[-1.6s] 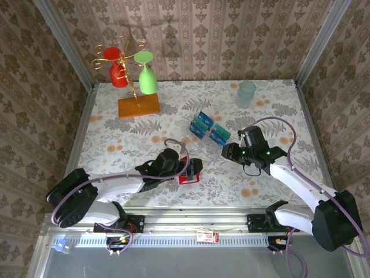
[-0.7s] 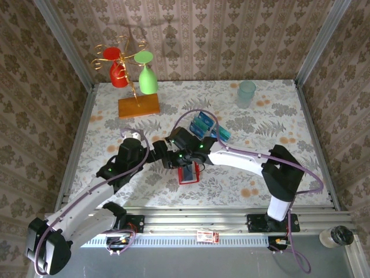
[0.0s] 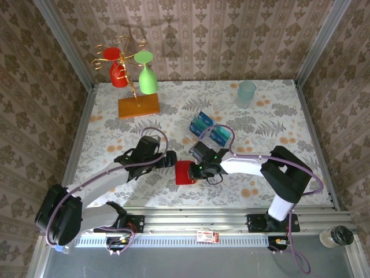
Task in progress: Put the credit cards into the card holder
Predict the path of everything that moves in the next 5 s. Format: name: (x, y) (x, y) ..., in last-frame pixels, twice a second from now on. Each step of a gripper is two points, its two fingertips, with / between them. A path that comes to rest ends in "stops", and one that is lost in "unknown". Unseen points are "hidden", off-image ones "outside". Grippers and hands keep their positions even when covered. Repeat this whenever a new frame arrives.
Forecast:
robot's left gripper: (155, 158)/(173, 157) (160, 164)/(179, 166) (161, 167)/(180, 170) (162, 168)/(181, 171) (162, 168)/(181, 170) (161, 168)/(181, 170) (161, 169)/(181, 171) (161, 169)/(181, 171) (161, 169)/(181, 171) (160, 170)/(179, 172) (156, 171)/(175, 172)
robot's right gripper: (191, 175)/(193, 175) (190, 175)/(192, 175) (190, 175)/(192, 175) (192, 162)/(194, 162) (196, 165)/(200, 165) (197, 166)/(197, 166) (191, 165)/(191, 165) (188, 167)/(188, 167) (188, 168)/(188, 168) stops

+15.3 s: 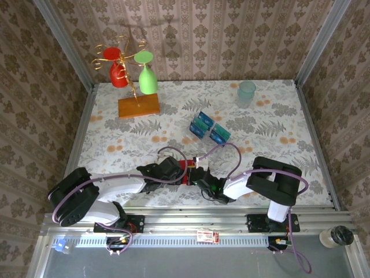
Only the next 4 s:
robot's left gripper: (159, 171)/(179, 173) (158, 169)/(178, 170) (156, 169)/(176, 169) (152, 161)/(171, 161) (126, 137)/(148, 133) (106, 132)/(128, 129) (107, 137)/(128, 136) (109, 133)/(129, 132) (109, 131)/(129, 130)
robot's right gripper: (190, 170)/(190, 170) (190, 171)/(190, 171) (184, 170)/(193, 169) (196, 153)/(209, 152) (242, 133)/(260, 140) (259, 129)/(278, 139) (259, 133)/(280, 138) (250, 131)/(270, 133) (247, 129)/(267, 130)

